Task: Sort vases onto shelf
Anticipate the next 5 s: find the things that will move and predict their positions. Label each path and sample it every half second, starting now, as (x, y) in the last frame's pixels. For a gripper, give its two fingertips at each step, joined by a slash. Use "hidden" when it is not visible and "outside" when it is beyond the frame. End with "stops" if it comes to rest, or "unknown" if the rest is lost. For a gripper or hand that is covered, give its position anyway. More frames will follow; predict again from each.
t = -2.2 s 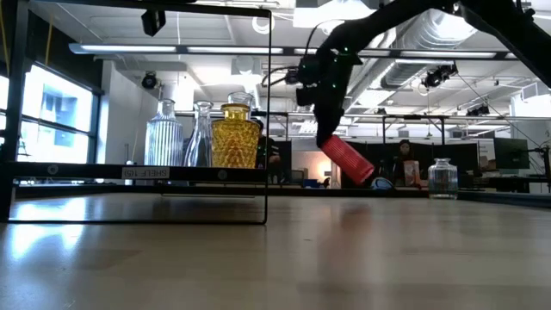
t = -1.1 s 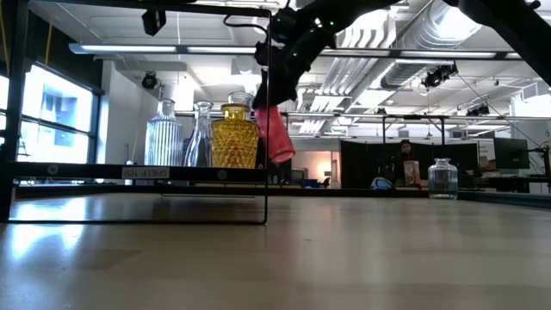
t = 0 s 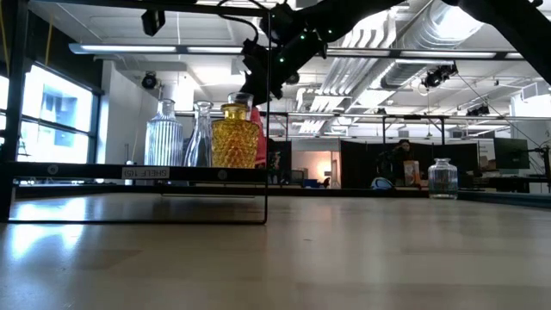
red ribbed vase: (254, 136) (247, 137) (240, 138) (234, 139) (232, 139) stops
robot's right gripper: (233, 106)/(237, 108) (229, 112)/(233, 113) (225, 109)/(229, 111) (219, 117)/(224, 119) (221, 117)/(226, 119) (222, 105)/(227, 106) (223, 105)/(228, 107) (224, 105)/(229, 108) (224, 106)/(229, 108) (258, 90)/(263, 91) (290, 112)/(290, 113)

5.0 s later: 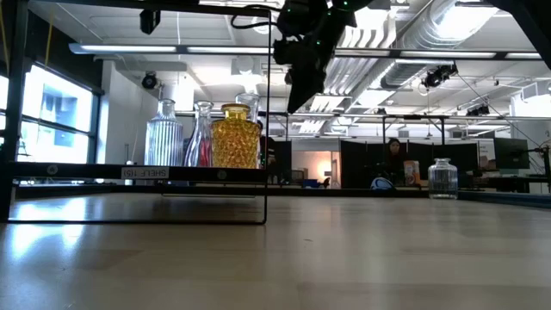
robot's left gripper: (199, 2)/(199, 2) outside outside outside outside outside outside outside outside outside outside
robot's right gripper: (290, 112)/(290, 113) (279, 101)/(279, 101) (260, 96)/(260, 96) (253, 108)/(253, 108) (251, 107)/(251, 107) (254, 108)/(254, 108) (290, 119)/(290, 119) (379, 78)/(379, 78) (445, 35)/(445, 35) outside outside

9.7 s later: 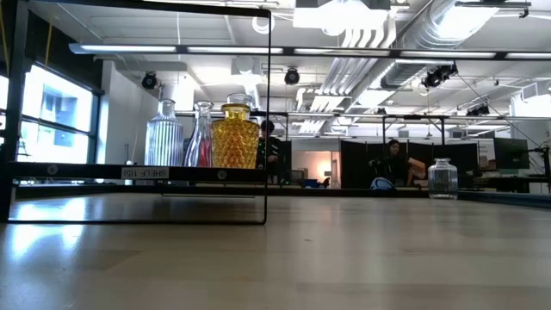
clear conical cut-glass vase: hidden hidden hidden hidden hidden hidden hidden hidden (537, 129) (468, 110) (354, 78)
robot's right gripper: outside outside outside outside outside outside outside outside outside (481, 44)/(481, 44) (388, 41)/(388, 41)

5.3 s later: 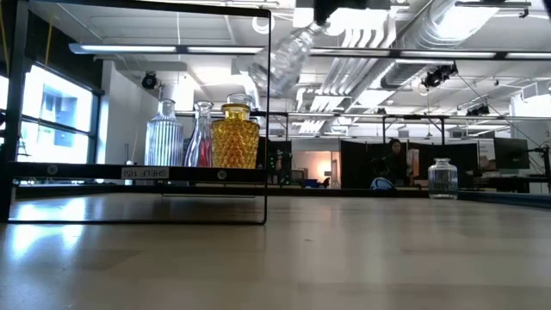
clear conical cut-glass vase: (285, 59) (232, 23) (218, 51) (217, 58) (219, 63) (221, 65) (227, 66) (229, 71) (228, 90) (229, 99) (235, 105)
robot's left gripper: outside outside outside outside outside outside outside (200, 57)/(200, 57) (202, 59)/(202, 59) (201, 83)/(201, 83) (208, 104)/(208, 104)
robot's right gripper: (320, 22)/(320, 22) outside (264, 15)/(264, 15) (261, 25)/(261, 25) (262, 29)/(262, 29) (264, 29)/(264, 29) (270, 26)/(270, 26) (272, 27)/(272, 27) (265, 51)/(266, 51) stops

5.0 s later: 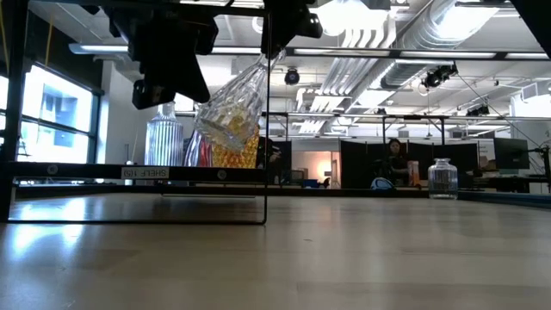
clear conical cut-glass vase: (235, 105) (226, 116) (226, 119) (214, 118) (202, 118) (197, 118) (196, 118) (195, 118) (199, 118) (206, 117) (215, 115)
robot's left gripper: (208, 104)/(208, 104) (209, 103)/(209, 103) (212, 103)/(212, 103) (209, 104)/(209, 104) (208, 104)/(208, 104) (203, 102)/(203, 102) (165, 67)/(165, 66) (171, 83)/(171, 83) (195, 87)/(195, 87) (203, 86)/(203, 86) (208, 79)/(208, 79)
robot's right gripper: (267, 53)/(267, 53) (258, 60)/(258, 60) (251, 60)/(254, 63) (239, 53)/(242, 57) (223, 17)/(226, 22) (227, 29)/(230, 34) (238, 38)/(238, 39) (258, 64)/(258, 64) (278, 86)/(278, 86) stops

